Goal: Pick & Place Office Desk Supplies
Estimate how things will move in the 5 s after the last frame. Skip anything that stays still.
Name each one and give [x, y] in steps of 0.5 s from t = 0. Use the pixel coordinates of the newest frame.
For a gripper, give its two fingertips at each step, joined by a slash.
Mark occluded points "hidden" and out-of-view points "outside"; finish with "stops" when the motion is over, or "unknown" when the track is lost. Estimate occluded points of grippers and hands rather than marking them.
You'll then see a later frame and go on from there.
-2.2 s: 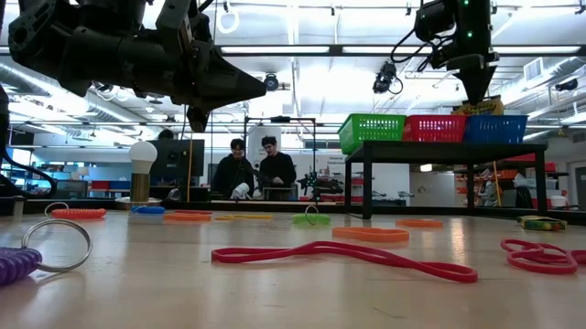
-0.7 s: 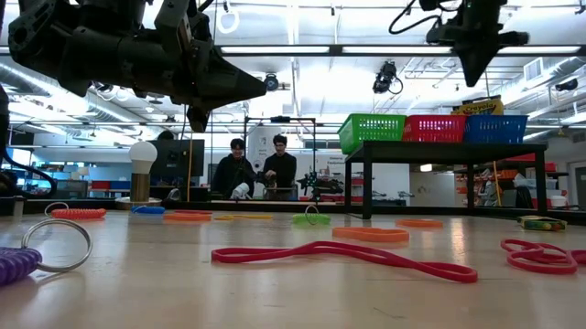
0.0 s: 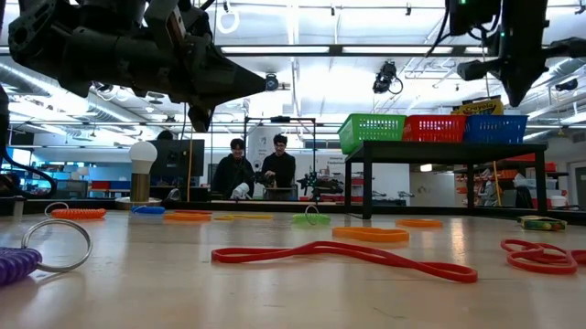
robot's left gripper: [266, 86]/[266, 85] [266, 86]/[266, 85] [265, 87]/[265, 87] [265, 94]/[265, 93] [264, 100]/[264, 99] [267, 104]/[267, 104] [267, 105]/[267, 104] [268, 107]/[268, 107] [260, 132]/[260, 132] [263, 141]/[264, 140] [261, 141]/[261, 141]
robot's right gripper: [515, 106]/[515, 106] [500, 108]/[501, 108] [489, 106]/[490, 106] [497, 106]/[497, 106] [485, 110]/[486, 110] [484, 117]/[485, 117] [489, 118]/[490, 118] [453, 89]/[454, 89] [462, 66]/[462, 66] [458, 169]/[471, 178] [418, 212]/[433, 216]

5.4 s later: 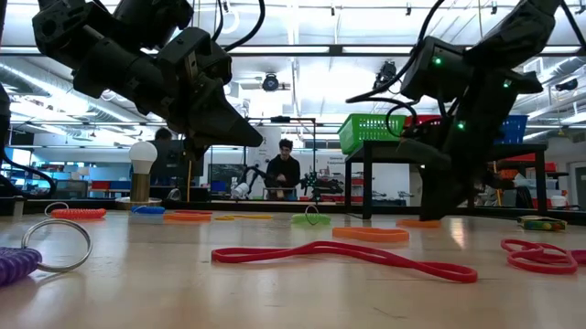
orange silicone wristband: [418, 223] [416, 119] [427, 97] [430, 129] hidden hidden hidden hidden hidden hidden hidden
robot's left gripper: [261, 142]/[261, 142] [260, 144]/[260, 143] [261, 147]/[261, 146] [259, 151]/[259, 150] [259, 149]/[260, 149] [262, 141]/[263, 140] [254, 155]/[254, 154] [228, 167]/[229, 164] [215, 190]/[218, 184] [183, 191]/[185, 176] [92, 197]/[59, 173]
robot's right gripper: [422, 229]/[428, 230] [415, 111]/[415, 112] [431, 88]/[432, 88] [423, 122]/[430, 121] [408, 82]/[414, 84] [385, 61]/[385, 61] [384, 74]/[384, 75] [391, 82]/[391, 82] [407, 104]/[407, 104] stops

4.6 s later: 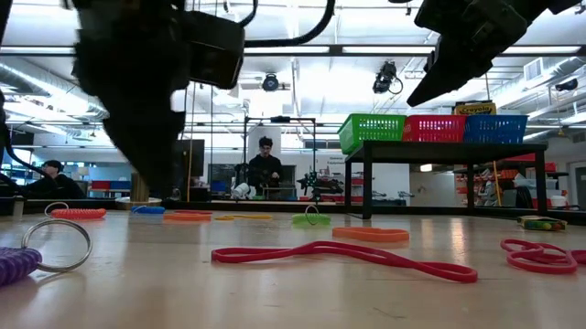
purple coil keychain with metal ring: [24, 260] [23, 261] [16, 263] [61, 220] [168, 159] [269, 135] [332, 125] [342, 121] [349, 112] [364, 82] [376, 86]
robot's left gripper: [168, 197]/[168, 180] [48, 198]/outside [10, 260]/outside [81, 239]/[80, 239] [211, 129]/[212, 128] [286, 139]/[286, 138] [330, 131]/[330, 130] [338, 127]/[339, 126] [343, 116]/[344, 115] [313, 84]/[319, 63] [290, 93]/[291, 92]
robot's right gripper: [409, 104]/[409, 105] [409, 104]/[409, 104] [408, 103]/[408, 103] [408, 103]/[408, 103] [408, 103]/[408, 103] [416, 98]/[415, 98] [395, 93]/[399, 101] [341, 102]/[355, 125] [345, 112]/[349, 118] [372, 86]/[374, 90] [375, 73]/[377, 75]

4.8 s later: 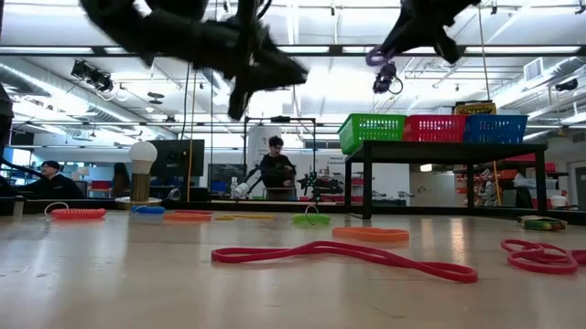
purple coil keychain with metal ring: [379, 57] [373, 115] hidden hidden hidden hidden hidden hidden hidden hidden hidden
long yellow rubber band: [244, 217] [244, 217] [244, 217] [244, 217] [244, 217] [243, 216] [243, 216] [250, 199] [308, 135] [334, 104] [332, 100]
robot's left gripper: [307, 78]/[309, 71] [286, 100]/[286, 100] [286, 108]/[286, 106] [273, 143]/[273, 142] [240, 179]/[248, 175] [227, 208]/[237, 206] [226, 220]/[229, 220] [245, 190]/[245, 190] [306, 120]/[306, 120] [323, 91]/[323, 91] [325, 83]/[325, 83]
robot's right gripper: [380, 55]/[381, 58] [370, 117]/[372, 118] [370, 119]/[383, 125] [385, 83]/[386, 84] [401, 73]/[401, 74] [397, 67]/[397, 68] [393, 63]/[393, 64] [395, 59]/[396, 59] [380, 70]/[381, 76] [334, 88]/[341, 101] [337, 98]/[338, 102]

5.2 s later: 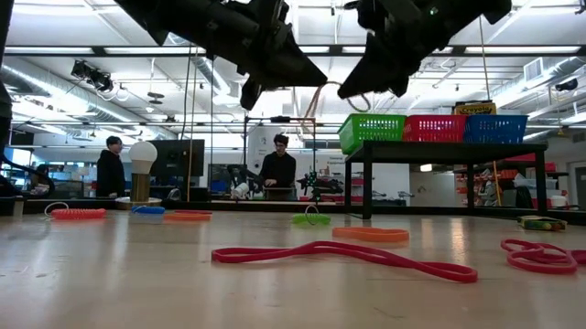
long yellow rubber band: [331, 99] [369, 100] [407, 102] [427, 114] hidden hidden hidden hidden hidden hidden hidden
robot's left gripper: [325, 82]/[325, 81] [299, 56]/[304, 44] [303, 33]/[303, 33] [295, 55]/[295, 54] [292, 65]/[293, 64] [291, 70]/[291, 69] [279, 92]/[279, 91] [242, 110]/[242, 109] [122, 142]/[132, 132] outside outside
robot's right gripper: [338, 97]/[338, 97] [373, 43]/[373, 44] [412, 61]/[412, 61] [420, 109]/[421, 109] [416, 120]/[428, 121] [413, 101]/[430, 105] [411, 78]/[411, 79] [414, 72]/[414, 72] [415, 71]/[415, 72] [418, 70]/[418, 71] [422, 74]/[422, 75]

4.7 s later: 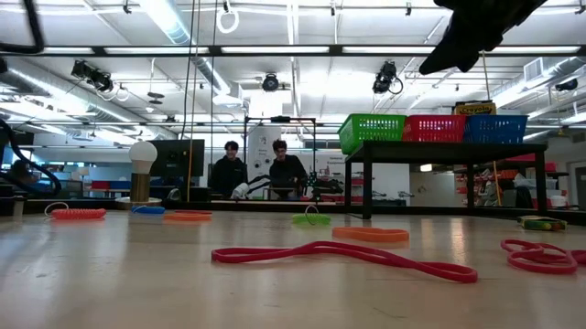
yellow Crayola crayon box: hidden hidden hidden [162, 215] [171, 214] [171, 214] [182, 206] [235, 166] [289, 126] [332, 94] [332, 92]
robot's left gripper: outside outside outside [196, 177]/[198, 176] [177, 181]/[154, 191] [151, 183]/[130, 195] [157, 205]/[141, 218] [165, 184]/[165, 184] [234, 94]/[234, 94] [323, 55]/[323, 55] [322, 54]/[322, 53]
robot's right gripper: [420, 72]/[420, 73] [422, 74]/[422, 75] [422, 74]/[422, 75] [422, 74]/[422, 75] [421, 73]/[421, 74] [421, 73]/[421, 74] [418, 69]/[418, 70] [418, 69]/[418, 70] [423, 77]/[422, 79] [396, 55]/[377, 71] [359, 64]/[341, 78]

